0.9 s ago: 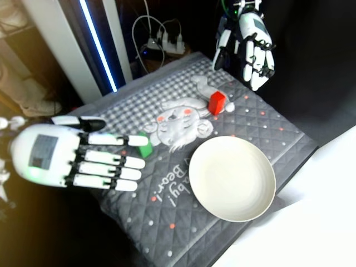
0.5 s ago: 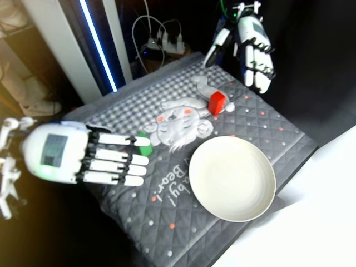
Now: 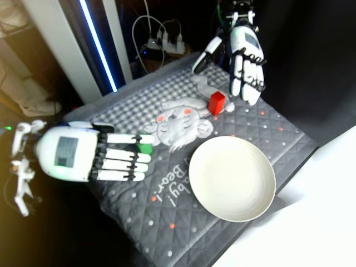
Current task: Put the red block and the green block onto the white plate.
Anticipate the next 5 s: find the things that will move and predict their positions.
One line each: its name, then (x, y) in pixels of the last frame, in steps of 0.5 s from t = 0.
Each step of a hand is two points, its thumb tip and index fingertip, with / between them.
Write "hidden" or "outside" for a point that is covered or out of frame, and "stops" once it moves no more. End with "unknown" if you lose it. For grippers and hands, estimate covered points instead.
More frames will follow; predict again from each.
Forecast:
red block: (216, 103) (216, 103) (216, 103) (216, 103) (216, 103) (215, 103) (216, 103) (216, 103) (216, 103) (233, 126) (250, 148)
left robot hand: (114, 130)/(154, 139) (124, 130)/(166, 134) (131, 134)/(170, 135) (133, 140)/(165, 146) (133, 140)/(158, 146) (135, 141)/(165, 146) (136, 142)/(165, 147) (138, 142)/(166, 148) (139, 142)/(166, 150) (179, 154)/(207, 162) (220, 167)/(249, 174)
right robot hand: (195, 72)/(235, 95) (193, 77)/(230, 105) (196, 84)/(226, 113) (200, 93)/(220, 119) (208, 97)/(215, 116) (209, 99)/(211, 106) (209, 99)/(212, 106) (210, 99)/(212, 107) (210, 100)/(212, 107) (226, 120)/(233, 133) (242, 140)/(253, 158)

